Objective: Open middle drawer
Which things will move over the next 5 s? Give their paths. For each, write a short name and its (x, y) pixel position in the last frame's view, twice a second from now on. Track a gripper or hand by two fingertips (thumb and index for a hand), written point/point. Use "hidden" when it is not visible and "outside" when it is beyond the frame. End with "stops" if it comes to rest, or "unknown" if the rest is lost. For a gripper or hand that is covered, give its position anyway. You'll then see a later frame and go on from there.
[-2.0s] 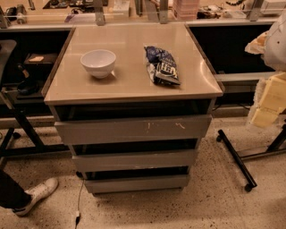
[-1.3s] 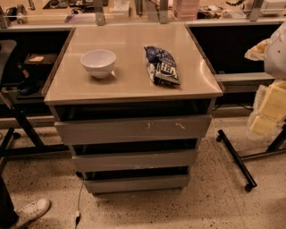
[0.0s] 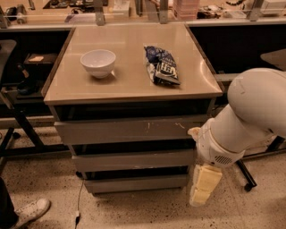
robot gripper: (188, 131)/(195, 204) (177, 143)/(182, 210) (168, 151)/(171, 210) (163, 154)/(162, 208) (160, 153)/(159, 205) (159, 153)/(154, 201) (158, 153)/(152, 196) (159, 150)/(154, 191) (159, 150)/(155, 188) (158, 152)/(155, 190) (157, 154)/(155, 191)
human hand: outside outside outside outside outside outside outside (2, 148)/(4, 162) (6, 147)/(8, 160) (8, 147)/(11, 159) outside

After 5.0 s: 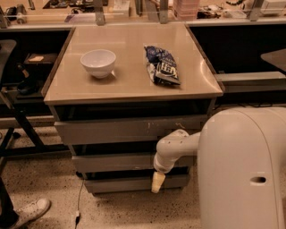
gray drawer: (134, 156) (135, 158) (135, 163) (136, 167) (136, 170) (136, 173) (136, 172) (136, 173) (136, 174) (136, 175) (136, 176)
robot gripper: (157, 154)/(155, 191) (158, 157)/(156, 194) (160, 163)/(157, 199) (162, 168)/(158, 199) (163, 172)/(160, 190) (163, 173)/(161, 195) (163, 174)/(160, 193) (163, 179)/(160, 194) (164, 183)/(161, 196) (165, 187)/(162, 198) (167, 189)/(163, 201)

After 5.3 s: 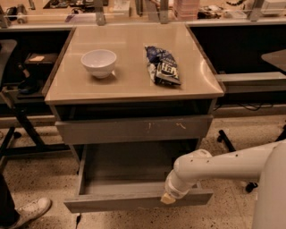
gray drawer: (137, 177) (137, 177) (137, 179) (137, 180) (137, 181) (137, 182) (137, 183) (137, 184) (137, 186) (136, 187) (136, 189)
robot gripper: (168, 191)/(164, 202) (168, 192)/(165, 203) (170, 195)/(167, 205) (170, 196)/(167, 206) (171, 198)/(168, 208) (171, 200)/(168, 210) (172, 203)/(168, 213) (172, 205)/(169, 216) (173, 209)/(169, 219) (173, 213)/(170, 224) (174, 217)/(170, 227)

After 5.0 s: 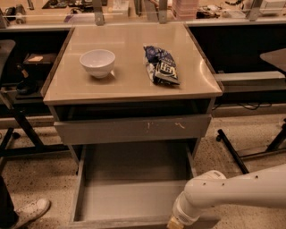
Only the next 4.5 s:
robot gripper: (174, 217)/(170, 227) (175, 220)/(172, 227) (176, 223)/(173, 227) (177, 225)/(174, 227) (178, 226)/(175, 227) (178, 226)/(175, 227) (178, 227)/(175, 227) outside outside outside

